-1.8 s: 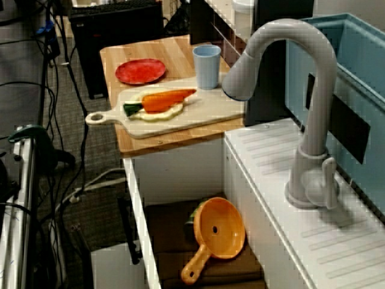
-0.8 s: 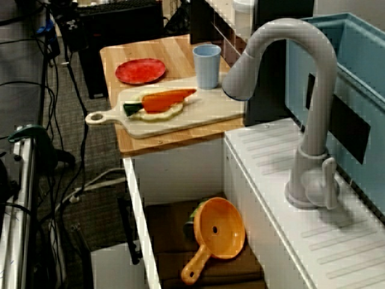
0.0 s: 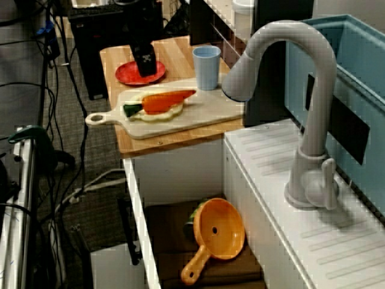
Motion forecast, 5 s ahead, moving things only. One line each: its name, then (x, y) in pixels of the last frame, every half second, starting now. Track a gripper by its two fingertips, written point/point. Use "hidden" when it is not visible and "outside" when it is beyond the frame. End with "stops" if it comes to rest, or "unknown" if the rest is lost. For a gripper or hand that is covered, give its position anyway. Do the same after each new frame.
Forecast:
toy carrot: (159, 101) (159, 101) (159, 101) (158, 100) (156, 99) (154, 97) (150, 91) (145, 72) (141, 49) (138, 49) (137, 56)
black robot gripper: (138, 61)/(148, 75) (147, 68)/(159, 84) (156, 76)/(170, 92) (156, 82)/(171, 97) (150, 86)/(165, 101) (150, 91)/(161, 103) (149, 89)/(157, 98) (145, 71)/(152, 79) (141, 48)/(147, 55) (137, 48)/(143, 56) (136, 54)/(143, 62)

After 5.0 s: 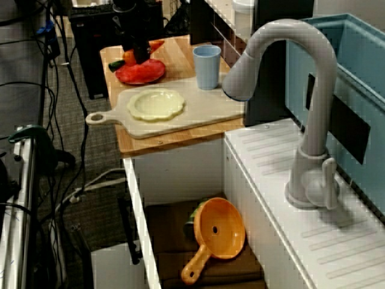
toy carrot: (137, 56) (139, 66) (141, 70) (143, 72) stops
black robot gripper: (136, 54)/(143, 62) (138, 64)/(145, 72) (135, 62)/(147, 72) (133, 58)/(149, 68) (138, 51)/(155, 60) (145, 47)/(157, 58) (139, 53)/(147, 66) (125, 60)/(132, 74) (114, 70)/(120, 83) (112, 81)/(118, 95) (110, 93)/(116, 106)

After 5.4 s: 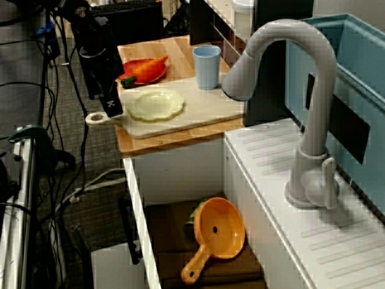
pale yellow plate: (156, 105) (156, 105) (156, 105) (156, 105) (156, 105) (159, 104) (174, 102) (182, 101) stops
black robot gripper: (109, 102)/(115, 116) (110, 101)/(115, 112) (111, 100)/(114, 107) (112, 100)/(115, 105) (116, 105)/(119, 110) (119, 107)/(122, 111) (135, 104)/(138, 108) (143, 103)/(146, 107) (140, 102)/(143, 107) (136, 91)/(141, 97) (132, 80)/(140, 88)

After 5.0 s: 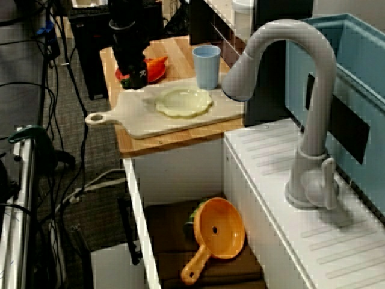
toy carrot: (145, 72) (145, 72) (145, 72) (146, 72) (146, 73) (145, 72) (145, 67) (148, 55) (151, 56) (152, 62) (157, 72)
black robot gripper: (132, 80)/(140, 88) (127, 60)/(143, 73) (128, 57)/(144, 69) (133, 61)/(152, 74) (139, 66)/(159, 79) (141, 68)/(155, 78) (144, 64)/(153, 72) (148, 52)/(156, 60) (152, 54)/(159, 62) (154, 60)/(161, 68) (158, 70)/(165, 79)

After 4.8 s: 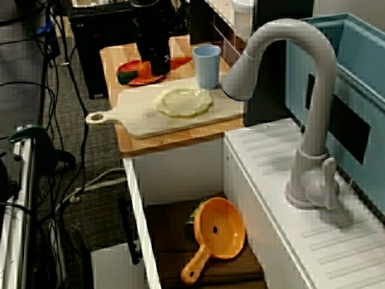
toy carrot: (153, 69) (163, 77) (173, 84) (173, 84) (173, 87) (171, 90) (177, 96) stops
black robot gripper: (154, 67)/(161, 75) (164, 75)/(171, 83) (173, 82)/(181, 92) (174, 83)/(181, 92) (173, 85)/(180, 94) (169, 86)/(178, 96) (162, 84)/(178, 99) (156, 71)/(173, 83) (152, 51)/(171, 59) (162, 47)/(184, 53) (173, 44)/(198, 48)

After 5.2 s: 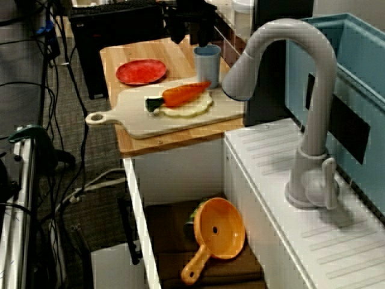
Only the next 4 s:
light blue cup: (207, 67) (207, 67) (207, 67) (208, 67) (206, 67) (201, 64) (191, 48) (176, 40) (156, 45)
black robot gripper: (177, 43)/(203, 46) (178, 47)/(205, 50) (181, 53)/(208, 55) (187, 59)/(206, 59) (190, 61)/(200, 60) (185, 57)/(194, 56) (174, 41)/(184, 39) (159, 32)/(169, 30) (139, 36)/(148, 34)

